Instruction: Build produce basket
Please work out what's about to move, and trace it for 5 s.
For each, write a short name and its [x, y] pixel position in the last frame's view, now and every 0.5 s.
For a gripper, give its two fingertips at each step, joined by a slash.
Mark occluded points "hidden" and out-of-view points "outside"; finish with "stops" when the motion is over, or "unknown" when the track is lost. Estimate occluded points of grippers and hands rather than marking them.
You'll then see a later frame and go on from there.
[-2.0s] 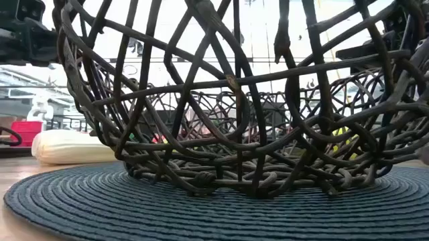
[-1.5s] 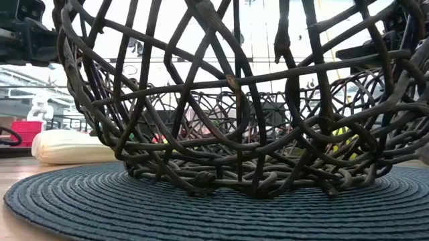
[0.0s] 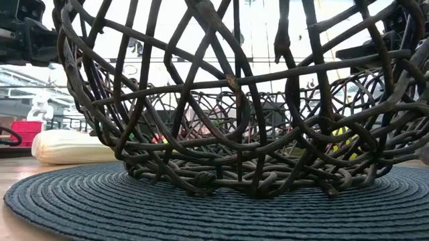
left gripper: [82, 54]/[75, 59] [82, 54]/[75, 59] [82, 54]/[75, 59] [82, 54]/[75, 59] [82, 54]/[76, 59] [83, 53]/[77, 58] [85, 50]/[77, 56] [87, 47]/[78, 54] [85, 20]/[73, 27] outside [111, 0]/[97, 7]
right gripper: [336, 53]/[338, 58] [336, 53]/[338, 58] [336, 53]/[338, 58] [336, 53]/[338, 58] [335, 50]/[338, 56] [334, 47]/[337, 52] outside outside outside outside [290, 0]/[296, 1]

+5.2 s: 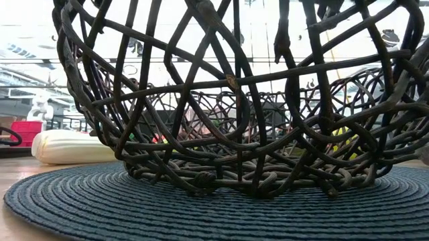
pale green celery: [107, 147] [107, 147] [107, 147] [107, 147] [110, 146] [114, 145] [124, 127] [141, 86] [159, 45] [168, 36] [177, 36]
left gripper: [111, 0]/[97, 7] [141, 18]/[120, 26] [149, 47]/[132, 50] [152, 85]/[132, 87] [158, 110]/[136, 114] [162, 127]/[146, 131] [167, 116]/[154, 119] [174, 63]/[162, 65] [181, 11]/[169, 11] [187, 0]/[175, 0] [191, 0]/[179, 0]
right gripper: [290, 0]/[296, 1] [265, 24]/[269, 28] [247, 42]/[250, 47] [240, 46]/[244, 52] [241, 46]/[244, 52] [241, 46]/[244, 52] [238, 40]/[241, 46] [228, 25]/[231, 31] [218, 11]/[221, 16] [214, 4]/[218, 7] [213, 0]/[217, 1]

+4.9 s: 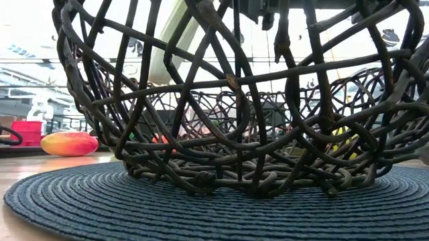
pale green celery: [174, 36] [189, 35] [200, 35] [225, 43] [248, 33] [254, 39] [250, 54] [246, 82] [246, 94] [245, 98] [235, 107]
left gripper: [191, 0]/[179, 0] outside outside outside [153, 9]/[143, 3] [148, 13]/[147, 3] [144, 21]/[144, 11] stops
right gripper: [213, 0]/[217, 1] [213, 0]/[217, 0] outside outside outside outside [241, 4]/[243, 6] [240, 15]/[242, 22] [240, 27]/[242, 35] [242, 26]/[244, 35] [248, 18]/[249, 34]

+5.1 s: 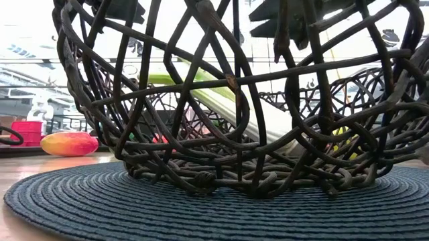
red carrot with green leaves: hidden hidden hidden hidden hidden hidden [2, 32] [48, 20] [111, 16] [146, 35] [169, 66]
left gripper: [145, 21]/[145, 11] [132, 17]/[129, 8] [76, 12]/[66, 8] [20, 31]/[10, 27] outside outside outside [77, 8]/[64, 7] [131, 11]/[117, 13] [160, 32]/[145, 33] [179, 54]/[163, 54]
right gripper: [249, 17]/[250, 33] [276, 11]/[273, 30] [292, 13]/[284, 33] stops

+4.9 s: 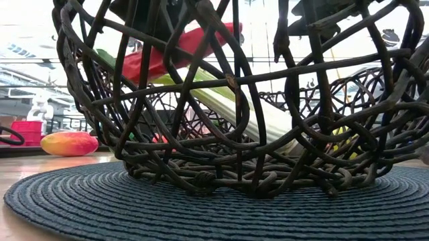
red carrot with green leaves: [169, 54] [169, 111] [169, 111] [169, 111] [169, 111] [169, 111] [169, 111] [168, 111] stops
dark purple sweet potato: [421, 150] [421, 150] [421, 150] [421, 150] [421, 150] [421, 150] [421, 150] [420, 148] [415, 131] [411, 91] [406, 42]
left gripper: [176, 52]/[161, 51] [192, 63]/[171, 66] [191, 1]/[171, 0] [150, 5]/[134, 0] [144, 12]/[131, 5] [143, 16]/[130, 8] [144, 17]/[131, 9] stops
right gripper: [291, 11]/[283, 31] [292, 11]/[284, 31] [304, 32]/[300, 52] [335, 46]/[332, 60] [371, 78]/[384, 87] [393, 111]/[413, 115] [400, 133]/[424, 136] [404, 144]/[426, 145] [403, 129]/[423, 130] [401, 88]/[421, 89] [396, 39]/[415, 41]

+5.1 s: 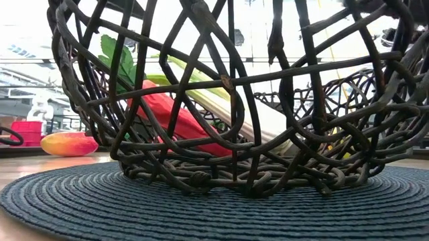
dark purple sweet potato: [405, 32] [348, 2] [297, 10] [284, 61] [268, 128] [267, 133] [267, 139] stops
left gripper: [146, 19]/[133, 10] [149, 10]/[135, 4] [149, 10]/[135, 4] [149, 10]/[135, 4] [146, 12]/[133, 7] [134, 19]/[120, 17] [122, 27]/[107, 28] [101, 70]/[75, 72] [95, 108]/[64, 110] [95, 127]/[64, 127] [81, 144]/[63, 137]
right gripper: [395, 29]/[414, 31] [339, 0]/[355, 2] [290, 7]/[303, 10] [281, 35]/[297, 45] [275, 41]/[299, 56] [276, 27]/[297, 30] [278, 13]/[295, 4] outside outside outside outside

